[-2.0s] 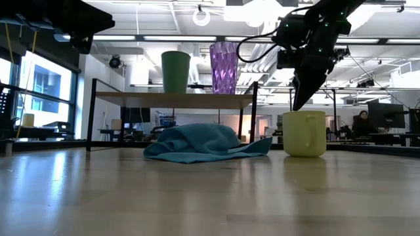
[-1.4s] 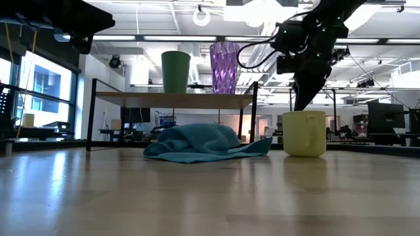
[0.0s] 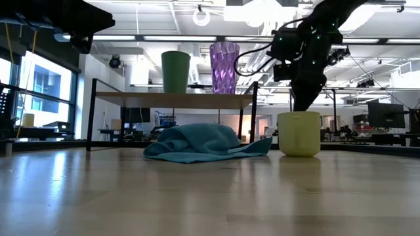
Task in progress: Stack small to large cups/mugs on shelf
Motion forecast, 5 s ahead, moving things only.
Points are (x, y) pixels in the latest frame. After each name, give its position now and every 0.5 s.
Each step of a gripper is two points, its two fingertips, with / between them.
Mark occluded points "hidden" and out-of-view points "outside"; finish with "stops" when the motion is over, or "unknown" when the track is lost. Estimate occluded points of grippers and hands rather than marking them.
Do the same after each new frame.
yellow mug: (299, 134) (304, 129) (302, 104) (287, 70) (270, 53) (253, 37) (236, 24) (222, 15) (202, 15) (176, 15) (174, 25)
robot's left gripper: (116, 23)/(114, 19) (116, 23)/(114, 19) (116, 23)/(114, 19) (116, 23)/(114, 19) (119, 30)/(118, 26) (114, 44)/(116, 42) (108, 49)/(110, 47) (112, 46)/(112, 43) (107, 56)/(107, 53) (107, 61)/(107, 58) (107, 61)/(107, 58)
robot's right gripper: (294, 122)/(294, 122) (300, 120)/(300, 120) (291, 95)/(291, 95) (289, 57)/(289, 57) (276, 22)/(276, 22) (241, 12)/(241, 12) (236, 12)/(236, 12) (222, 1)/(222, 1) (213, 12)/(213, 12) (179, 7)/(179, 7) (182, 19)/(182, 19)

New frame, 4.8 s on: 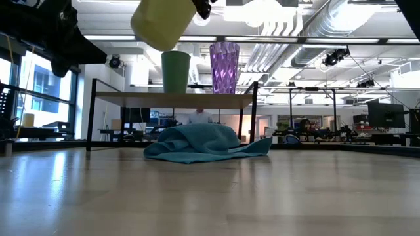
yellow mug: (165, 16) (188, 40) (174, 95) (156, 106) (145, 111) (134, 116) (129, 120) (127, 118) stops
robot's left gripper: (107, 62)/(107, 59) (108, 49)/(107, 44) (94, 58)/(90, 53) (84, 60)/(80, 54) (91, 77)/(88, 72) (87, 88)/(84, 84) (90, 100)/(88, 98) (95, 102)/(93, 100) stops
robot's right gripper: (173, 11)/(173, 11) (192, 36)/(192, 36) (181, 84)/(181, 84) (172, 95)/(172, 95) (157, 90)/(157, 90) (153, 111)/(153, 111) (149, 108)/(149, 108) stops

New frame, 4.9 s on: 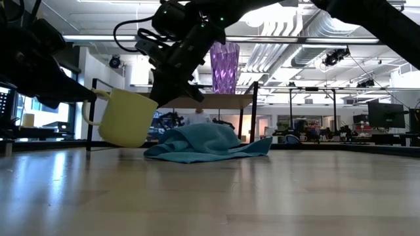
yellow mug: (125, 117) (124, 119) (127, 109) (106, 106) (103, 75) (106, 37) (102, 15) (98, 6) (96, 2) (98, 3) (106, 7)
robot's left gripper: (97, 100)/(96, 99) (94, 98)/(93, 97) (93, 97)/(92, 96) (92, 94)/(92, 94) (96, 73)/(96, 72) (102, 17)/(102, 17) outside outside outside outside outside
robot's right gripper: (148, 107)/(148, 107) (146, 106)/(151, 110) (146, 79)/(155, 88) (143, 69)/(153, 80) (152, 14)/(159, 31) outside outside outside outside outside outside

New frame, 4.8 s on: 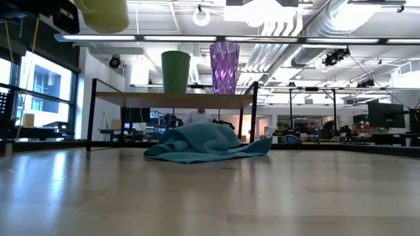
yellow mug: (104, 6) (109, 10) (120, 16) (128, 28) (132, 42) (136, 55) (136, 65) (134, 70) (136, 72) (138, 68) (140, 73)
robot's left gripper: outside outside outside (126, 20)/(126, 20) (128, 33)/(128, 33) (134, 43)/(134, 43) (134, 52)/(134, 52) (129, 58)/(129, 58) (132, 60)/(132, 60) (132, 54)/(132, 54) (136, 64)/(136, 64)

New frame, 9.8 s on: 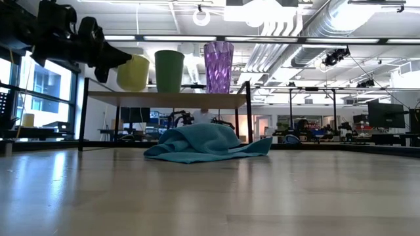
yellow mug: (133, 73) (132, 73) (132, 73) (129, 64) (126, 54) (126, 39) (127, 43) (127, 52) (126, 61) (127, 63) (130, 70)
robot's left gripper: (132, 59)/(132, 58) (131, 57)/(131, 56) (131, 58)/(131, 58) (130, 54)/(130, 53) (122, 38)/(122, 37) (120, 20)/(120, 20) (122, 27)/(122, 27) (125, 33)/(125, 33) (127, 45)/(127, 45) (130, 49)/(130, 49) (136, 57)/(136, 57)

